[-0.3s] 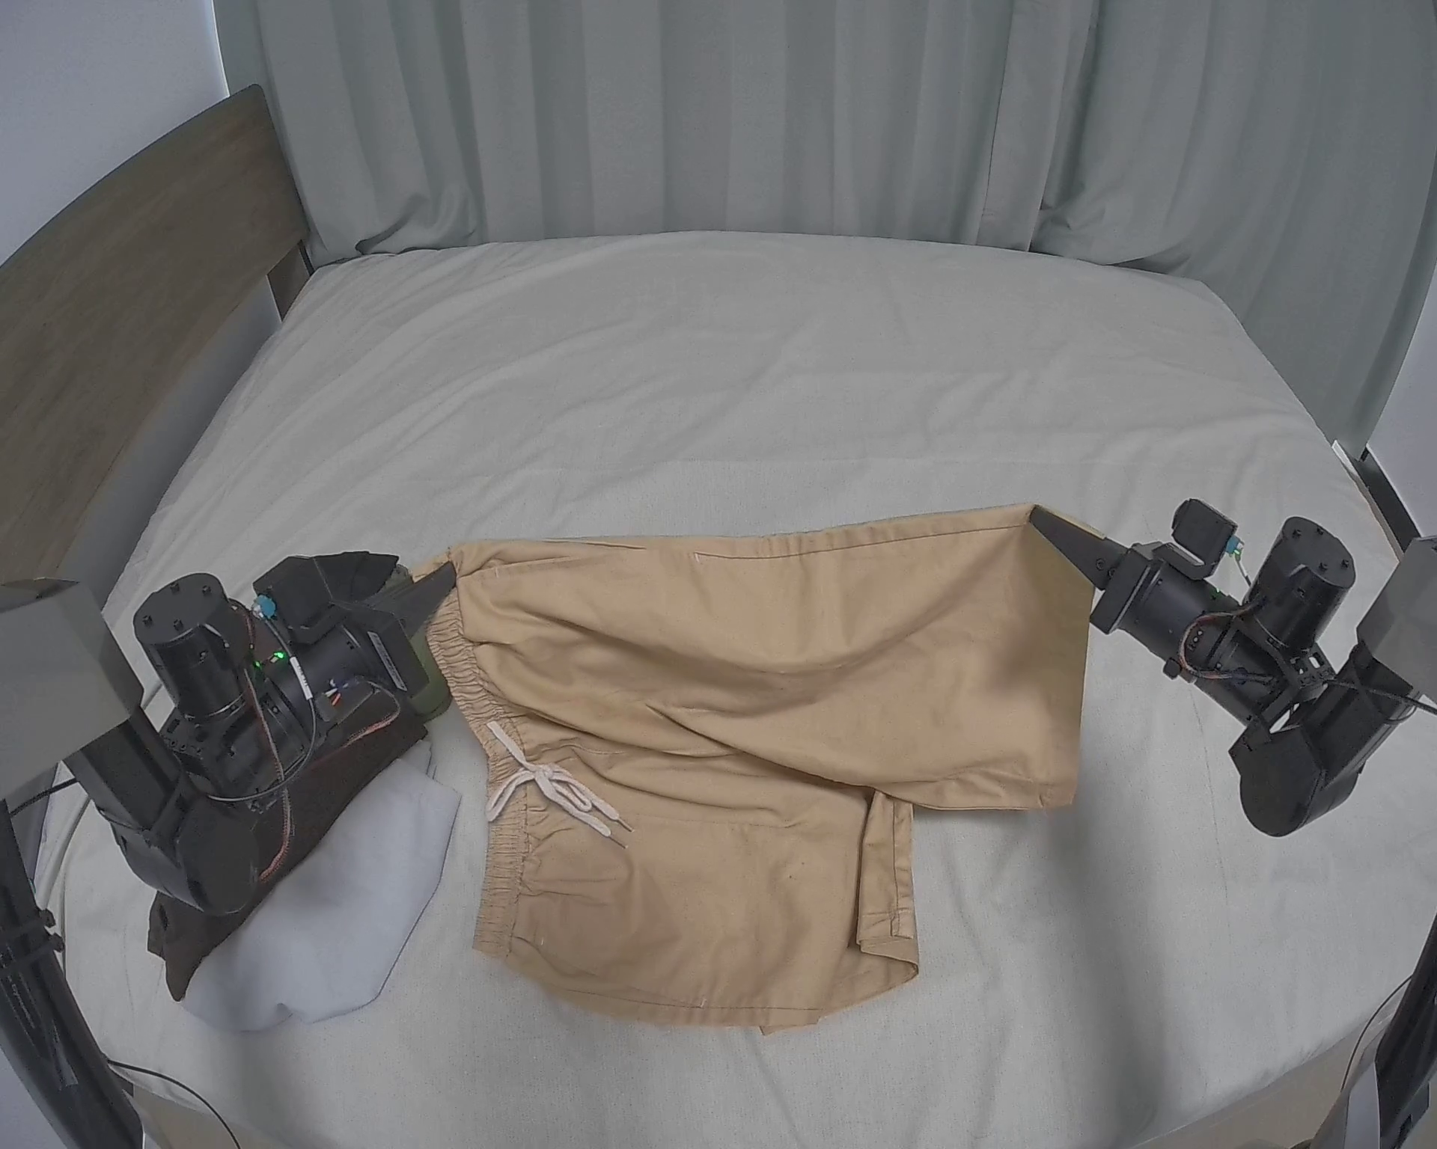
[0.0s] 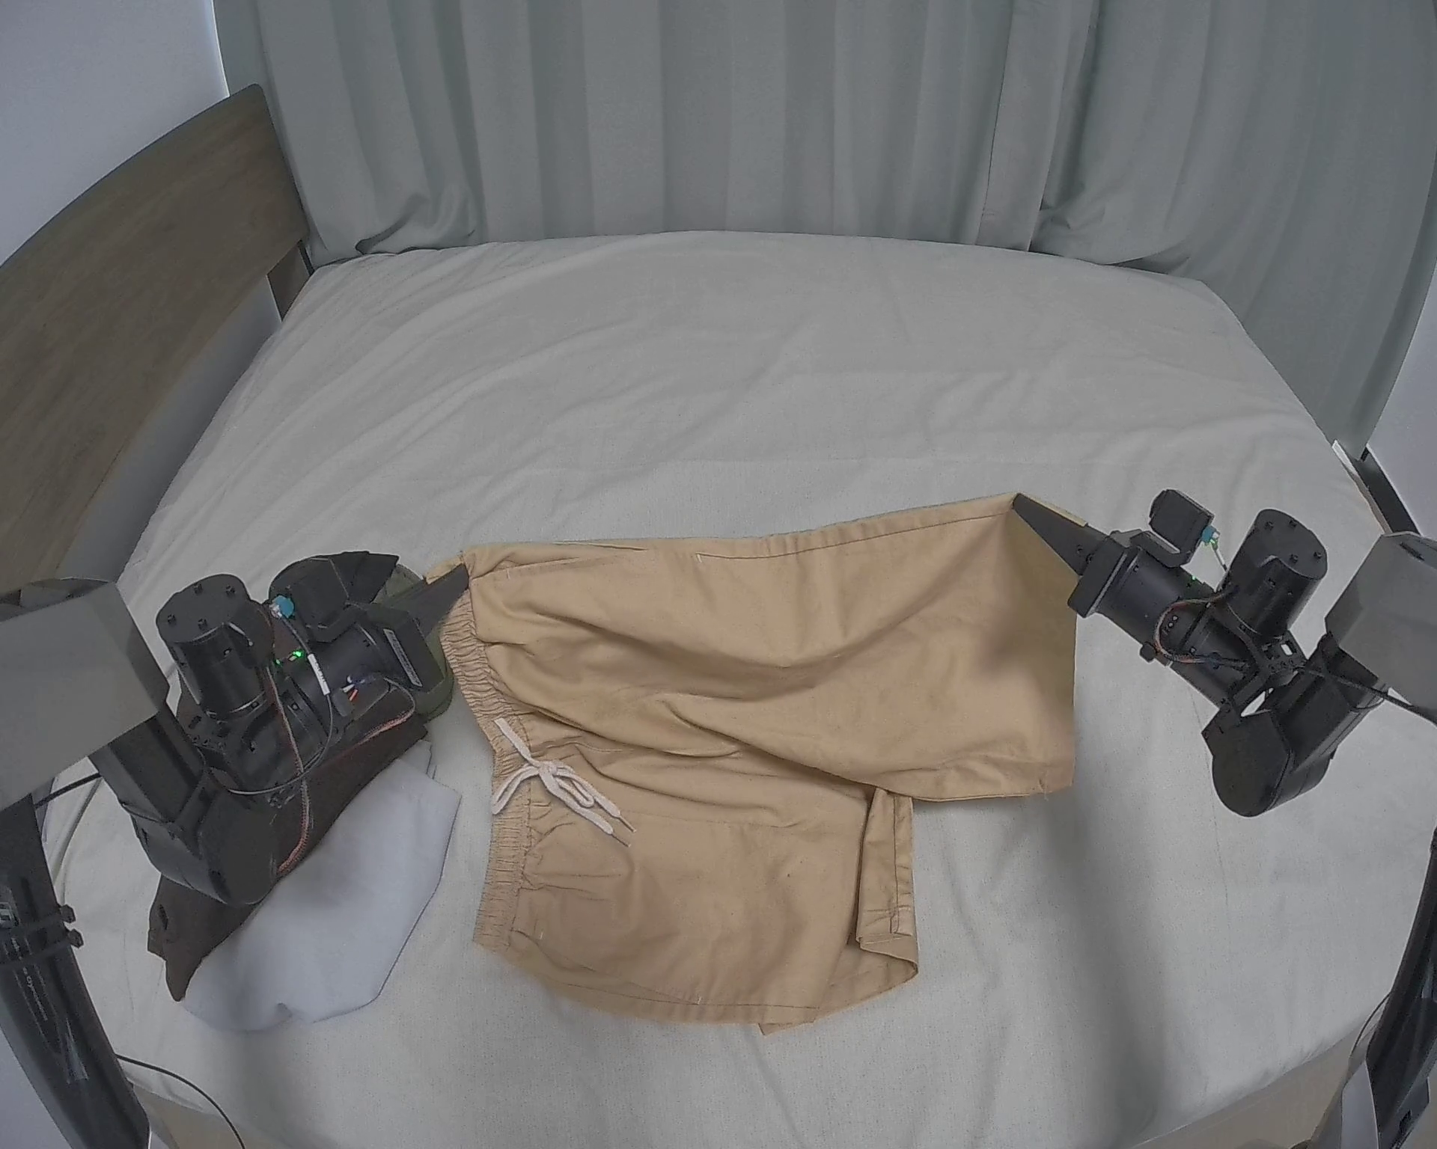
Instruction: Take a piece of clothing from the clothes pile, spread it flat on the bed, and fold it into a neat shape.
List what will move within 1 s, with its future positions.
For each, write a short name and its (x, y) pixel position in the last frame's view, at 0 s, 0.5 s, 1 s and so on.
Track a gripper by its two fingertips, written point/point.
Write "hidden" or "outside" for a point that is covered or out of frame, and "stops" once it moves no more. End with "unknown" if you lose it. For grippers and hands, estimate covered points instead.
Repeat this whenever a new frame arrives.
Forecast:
robot's left gripper: (460, 576)/(464, 577) (460, 546)/(464, 545) (474, 538)/(478, 536)
robot's right gripper: (1019, 499)/(1021, 499) (1001, 466)/(1004, 466) (987, 448)/(989, 448)

